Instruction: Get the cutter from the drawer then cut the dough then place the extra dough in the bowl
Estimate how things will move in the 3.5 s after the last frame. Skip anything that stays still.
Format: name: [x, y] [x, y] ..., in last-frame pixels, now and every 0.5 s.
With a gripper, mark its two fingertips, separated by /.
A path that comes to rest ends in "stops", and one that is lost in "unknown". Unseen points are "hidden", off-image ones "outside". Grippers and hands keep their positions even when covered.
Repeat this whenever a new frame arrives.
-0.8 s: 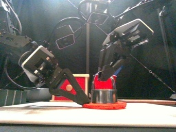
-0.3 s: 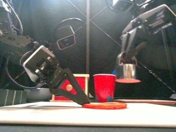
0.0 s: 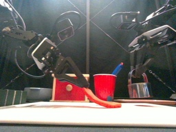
metal cutter with handle: [139, 86] [137, 92] [137, 94] stops
red dough: [100, 101] [96, 103] [95, 104] [95, 105] [93, 97] [88, 86] [67, 84] [47, 83]
left gripper: [89, 86]/[86, 88] [85, 82]/[83, 84] [89, 93]/[87, 95] [93, 102]/[91, 104] [93, 88]/[91, 90] [89, 69]/[87, 71] [69, 70]/[68, 71] [50, 71]/[48, 72]
right gripper: [133, 76]/[137, 77] [128, 77]/[133, 76] [125, 78]/[130, 77] [124, 80]/[130, 78] [126, 82]/[132, 80] [127, 83]/[133, 82] [120, 79]/[125, 78] [112, 74]/[116, 74]

